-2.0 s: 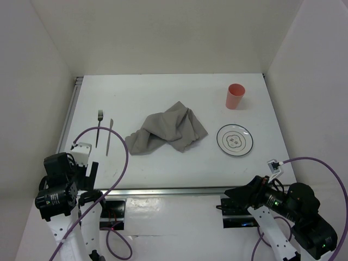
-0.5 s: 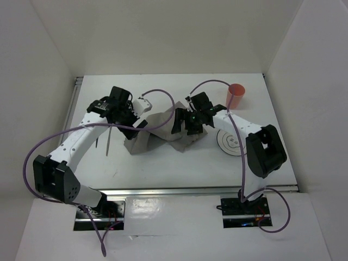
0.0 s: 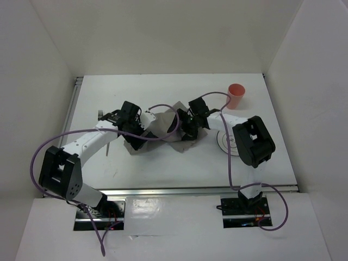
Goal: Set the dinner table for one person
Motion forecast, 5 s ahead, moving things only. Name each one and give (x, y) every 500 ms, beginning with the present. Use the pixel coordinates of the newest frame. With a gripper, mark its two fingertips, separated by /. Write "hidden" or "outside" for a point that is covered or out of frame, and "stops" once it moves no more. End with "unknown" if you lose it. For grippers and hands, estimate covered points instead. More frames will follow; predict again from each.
grey cloth placemat: (167, 129) (167, 130) (167, 129) (160, 91) (165, 104) (162, 132) (162, 132) (162, 132) (163, 133) stops
robot's left gripper: (131, 134)/(141, 146) (137, 141)/(142, 146) (139, 140)/(139, 140) (123, 70)/(123, 70) (136, 122)/(136, 122) (132, 157)/(136, 173) (98, 144)/(113, 150) (109, 148)/(109, 148) (110, 148)/(120, 153) (116, 158)/(122, 162) (126, 145)/(126, 145)
robot's right gripper: (168, 132)/(181, 139) (174, 135)/(175, 137) (178, 119)/(178, 119) (177, 59)/(177, 59) (189, 109)/(189, 109) (190, 147)/(204, 150) (193, 162)/(208, 169) (200, 165)/(200, 165) (202, 160)/(213, 164) (196, 163)/(209, 168) (200, 153)/(200, 153)

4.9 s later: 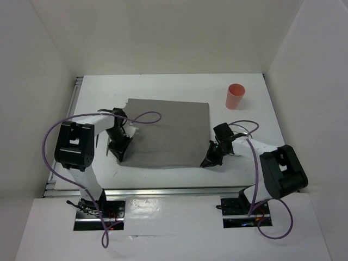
robot's left gripper: (122, 160)/(122, 160) (125, 92)/(125, 92) (120, 149)/(120, 149) (117, 154)/(118, 155) (107, 130)/(116, 135) (122, 143)/(129, 148) (127, 144)/(133, 150) (118, 128)/(126, 133) (100, 129)/(110, 131) (99, 132)/(110, 135) (100, 133)/(110, 135)
robot's right gripper: (202, 165)/(202, 165) (193, 93)/(193, 93) (202, 151)/(202, 151) (204, 153)/(209, 156) (209, 138)/(210, 139) (199, 145)/(199, 145) (207, 147)/(207, 147) (204, 147)/(213, 151) (204, 154)/(204, 154) (209, 155)/(209, 155) (208, 144)/(222, 153)

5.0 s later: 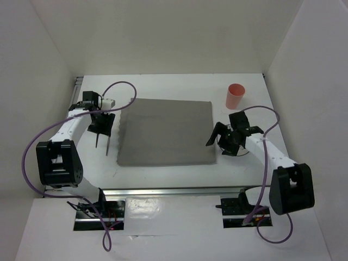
white patterned plate: (235, 140) (235, 140) (235, 140) (235, 139) (222, 116) (208, 94) (181, 99) (171, 120) (163, 136) stops
robot's left gripper: (100, 133)/(110, 135) (102, 133)/(112, 135) (103, 134)/(113, 136) (102, 134)/(112, 137) (101, 135)/(111, 137) (100, 133)/(110, 135) (97, 131)/(107, 133) (92, 133)/(103, 134) (96, 132)/(106, 134) (93, 126)/(100, 127) (100, 130)/(100, 130)
robot's right gripper: (208, 144)/(222, 152) (231, 147)/(235, 165) (231, 148)/(230, 165) (230, 152)/(229, 155) (236, 150)/(236, 150) (249, 116)/(249, 116) (180, 121)/(180, 121) (178, 137)/(178, 137) (178, 130)/(184, 133) (182, 121)/(189, 123) (184, 120)/(191, 123)

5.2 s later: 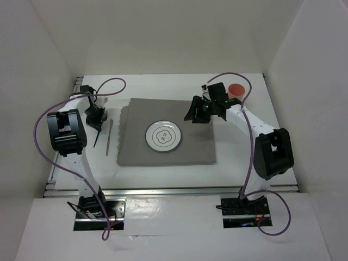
dark metal fork: (100, 128) (110, 123) (132, 124) (134, 134) stops
silver table knife: (109, 137) (109, 137) (109, 137) (109, 137) (109, 137) (109, 137) (109, 137) (109, 137) (110, 137) (109, 134) (123, 116)
robot's left gripper: (100, 130)/(100, 130) (103, 113)/(103, 113) (133, 131)/(133, 131) (134, 136)/(134, 136) (135, 137)/(135, 137) (134, 137)/(136, 137) (127, 127)/(136, 127) (105, 129)/(113, 129) (108, 137)/(111, 138) (110, 137)/(110, 137) (114, 107)/(114, 107)
robot's right gripper: (185, 119)/(192, 122) (188, 121)/(196, 124) (191, 122)/(199, 125) (194, 125)/(202, 127) (196, 124)/(204, 127) (196, 124)/(205, 127) (197, 124)/(205, 127) (196, 126)/(204, 129) (197, 127)/(205, 129) (196, 127)/(204, 129) (177, 127)/(184, 126)

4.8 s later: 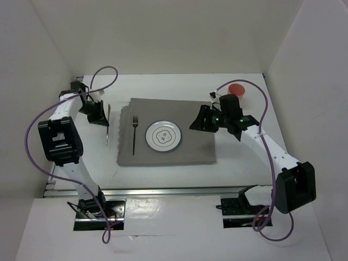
silver table knife: (108, 125) (143, 105) (146, 106) (153, 107) (179, 111) (194, 132) (195, 136) stops
robot's left gripper: (109, 125)/(109, 125) (144, 107)/(144, 107) (150, 109)/(150, 109) (149, 108)/(150, 108) (130, 104)/(138, 104) (123, 110)/(131, 110) (122, 111)/(131, 111) (122, 111)/(131, 111) (121, 112)/(130, 112) stops
robot's right gripper: (190, 127)/(197, 128) (152, 121)/(157, 118) (144, 120)/(148, 117) (145, 119)/(145, 119) (175, 122)/(176, 122) (195, 142)/(196, 142) (195, 144)/(197, 144) (191, 131)/(202, 132) (243, 73)/(254, 78) (241, 90)/(248, 94) (245, 92)/(245, 92)

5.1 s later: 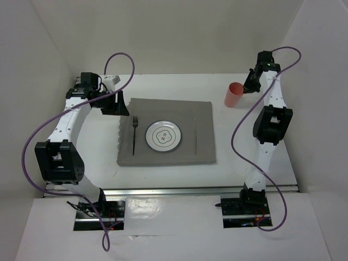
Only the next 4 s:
pink plastic cup: (234, 95) (188, 99) (191, 98) stops
robot's left gripper: (120, 114)/(129, 114) (120, 114)/(129, 114) (120, 114)/(129, 114) (120, 114)/(129, 114) (120, 114)/(129, 114) (118, 114)/(127, 115) (102, 120)/(113, 120) (81, 129)/(92, 126) (80, 129)/(91, 127)
robot's right gripper: (244, 92)/(244, 92) (197, 94)/(197, 94) (200, 93)/(200, 93) (200, 96)/(200, 96) (192, 96)/(205, 96) (213, 75)/(232, 79) (243, 130)/(261, 138) (242, 127)/(260, 135) (241, 126)/(259, 134)

